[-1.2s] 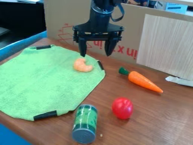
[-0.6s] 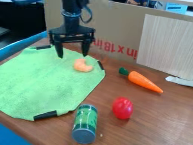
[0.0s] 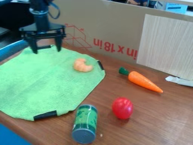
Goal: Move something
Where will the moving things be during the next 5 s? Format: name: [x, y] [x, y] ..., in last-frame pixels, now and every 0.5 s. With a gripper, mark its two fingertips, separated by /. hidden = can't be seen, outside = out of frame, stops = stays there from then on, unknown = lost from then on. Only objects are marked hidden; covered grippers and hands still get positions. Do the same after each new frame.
green cloth with black tape: [44, 80] [44, 80] [44, 80] [44, 80] [44, 80] [44, 80] [44, 80] [42, 80] [40, 81] [40, 80] [46, 81]
black robot gripper: [36, 54]/[59, 51] [18, 57]/[40, 56] [0, 65]/[19, 63] [0, 80]/[7, 77] [0, 86]/[0, 83] outside outside outside outside outside [24, 59]/[27, 59]

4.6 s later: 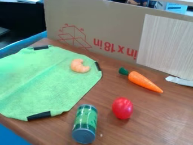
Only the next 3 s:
green cloth with black tape: [40, 79] [48, 81] [55, 79] [59, 78] [63, 78] [66, 78] [66, 78]
black robot gripper: outside [24, 59]/[27, 59] [52, 54]/[55, 54] [65, 57]/[70, 56] [78, 59]/[84, 58] [89, 61]/[98, 59] [89, 59]/[107, 55]

